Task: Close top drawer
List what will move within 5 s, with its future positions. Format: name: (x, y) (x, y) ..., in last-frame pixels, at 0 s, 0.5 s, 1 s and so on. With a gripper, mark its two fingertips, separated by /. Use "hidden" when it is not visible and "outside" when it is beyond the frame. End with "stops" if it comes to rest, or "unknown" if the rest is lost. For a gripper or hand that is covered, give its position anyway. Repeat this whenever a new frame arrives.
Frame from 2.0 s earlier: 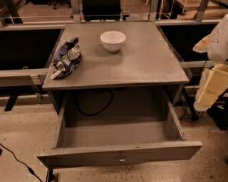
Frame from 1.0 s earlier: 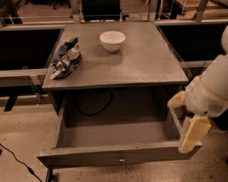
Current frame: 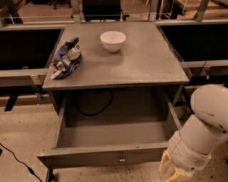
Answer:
grey top drawer: (120, 131) (120, 131) (120, 131) (120, 131) (120, 130) (120, 130) (119, 128) (119, 124) (119, 121) stops
robot gripper: (161, 176)/(163, 181) (160, 176)/(163, 181) (156, 172)/(159, 181) (147, 167)/(149, 174) (144, 163)/(145, 168) (144, 163)/(145, 168) (142, 156)/(148, 178) (141, 146)/(155, 181) (142, 143)/(154, 181) (142, 147)/(147, 165) (141, 146)/(141, 149)

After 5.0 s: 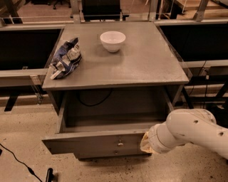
grey top drawer: (119, 121) (118, 120) (118, 119) (118, 116) (117, 111) (117, 108) (116, 106) (116, 105) stops
robot gripper: (141, 146)/(141, 149) (139, 142)/(140, 146) (139, 140)/(140, 144) (138, 133)/(141, 157) (140, 118)/(144, 165) (138, 115)/(139, 149) (136, 114)/(136, 129) (136, 114)/(136, 117) (136, 113)/(136, 116) (136, 113)/(136, 116) (135, 109)/(135, 123)

